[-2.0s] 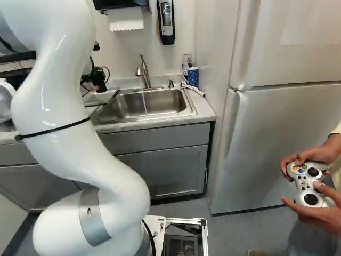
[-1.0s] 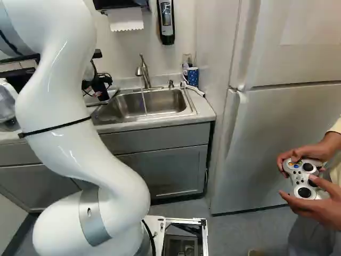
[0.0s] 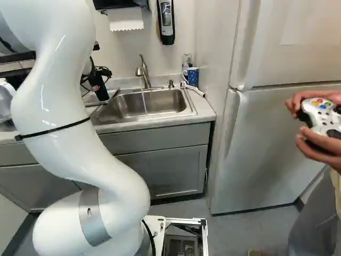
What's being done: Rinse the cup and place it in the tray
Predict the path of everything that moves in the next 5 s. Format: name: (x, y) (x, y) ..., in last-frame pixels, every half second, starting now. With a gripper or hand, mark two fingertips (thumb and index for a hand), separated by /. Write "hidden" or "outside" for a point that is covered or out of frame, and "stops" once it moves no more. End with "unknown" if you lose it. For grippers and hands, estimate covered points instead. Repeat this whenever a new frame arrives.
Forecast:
silver game controller: (323, 121) (333, 98) (334, 94) (335, 96) (336, 96) (336, 97) (335, 101) (333, 104) (332, 106) (331, 110) (332, 114)
black robot gripper: (83, 79)/(110, 77) (82, 74)/(110, 71) (85, 66)/(113, 63) (90, 58)/(118, 55) (97, 54)/(125, 51) (104, 52)/(132, 50) (111, 51)/(138, 49) (113, 50)/(139, 48) (113, 50)/(140, 48) stops
hand on the left: (328, 99)/(296, 114) (310, 82)/(306, 92) (313, 76)/(309, 87) (314, 79)/(309, 89) (316, 79)/(311, 87) (316, 80)/(310, 88) (314, 84)/(309, 91) (311, 87)/(306, 93) (310, 89)/(306, 96) (309, 93)/(305, 99) (309, 96)/(305, 102)
hand on the right: (301, 129)/(297, 137) (318, 101)/(308, 110) (321, 95)/(311, 104) (323, 96)/(312, 106) (325, 95)/(314, 105) (325, 97)/(313, 107) (321, 101)/(310, 112) (315, 105)/(307, 114) (311, 108)/(306, 117) (309, 112)/(306, 122) (308, 117)/(307, 126)

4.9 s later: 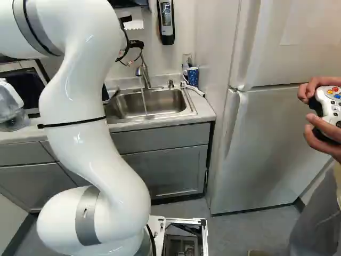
black robot gripper: (116, 50)/(142, 47) (116, 50)/(142, 48) (116, 51)/(143, 49) (117, 52)/(143, 50) (117, 52)/(143, 50) (116, 53)/(143, 51) (116, 54)/(142, 52) (115, 55)/(142, 53) (114, 57)/(141, 55) (111, 57)/(138, 54) (107, 59)/(134, 56)

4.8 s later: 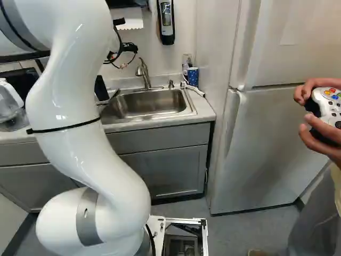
dark blue cup: (99, 88) (99, 88) (99, 88) (99, 88) (99, 88) (99, 88) (99, 88) (100, 88) (105, 86) (115, 83) (122, 81)
metal faucet handle: (143, 62) (143, 62) (143, 62) (143, 62) (143, 62) (143, 62) (143, 62) (143, 62) (147, 61) (155, 60) (160, 59)
silver game controller: (328, 115) (328, 116) (327, 116) (327, 117) (327, 121) (326, 133) (331, 143) (332, 147) (327, 143) (324, 137) (317, 129)
black robot gripper: (109, 56)/(136, 53) (103, 65)/(131, 60) (100, 75)/(127, 70) (102, 89)/(131, 84) (110, 91)/(139, 86) (117, 93)/(146, 89) stops
hand on the left: (305, 98)/(302, 104) (304, 98)/(301, 104) (304, 99)/(300, 105) (303, 100)/(300, 106) (303, 105)/(300, 111) (302, 119)/(297, 126) (306, 131)/(308, 140) (307, 136)/(313, 146) (317, 130)/(308, 141) (334, 120)/(304, 135) (321, 111)/(298, 128)
hand on the right: (306, 116)/(302, 125) (306, 117)/(301, 126) (304, 119)/(300, 127) (303, 120)/(300, 127) (303, 127)/(300, 133) (304, 148)/(303, 155) (315, 162)/(312, 163) (319, 168)/(315, 165) (313, 161)/(309, 160) (307, 153)/(304, 154) (299, 143)/(297, 148)

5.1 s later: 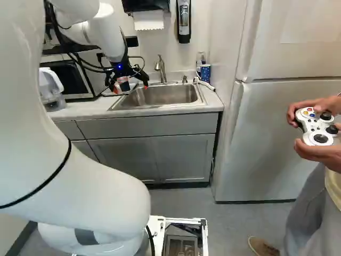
dark blue cup: (123, 81) (126, 79) (131, 76) (132, 75) (133, 75) (133, 75) (133, 75) hidden hidden hidden hidden
silver game controller: (315, 127) (312, 129) (334, 137) hidden hidden hidden hidden hidden hidden hidden hidden
black robot gripper: (117, 93)/(146, 89) (117, 93)/(146, 89) (117, 93)/(146, 89) (117, 93)/(146, 89) (117, 93)/(146, 89) (119, 95)/(148, 91) (123, 98)/(151, 93) (128, 101)/(155, 96) (133, 107)/(160, 103) (137, 112)/(164, 109) (140, 117)/(166, 115)
hand on the left: (316, 109)/(296, 126) (301, 113)/(293, 130) (329, 138)/(330, 151) outside outside outside outside outside outside outside outside
hand on the right: (297, 141)/(295, 146) (325, 127)/(297, 144) outside outside outside outside outside outside outside outside outside

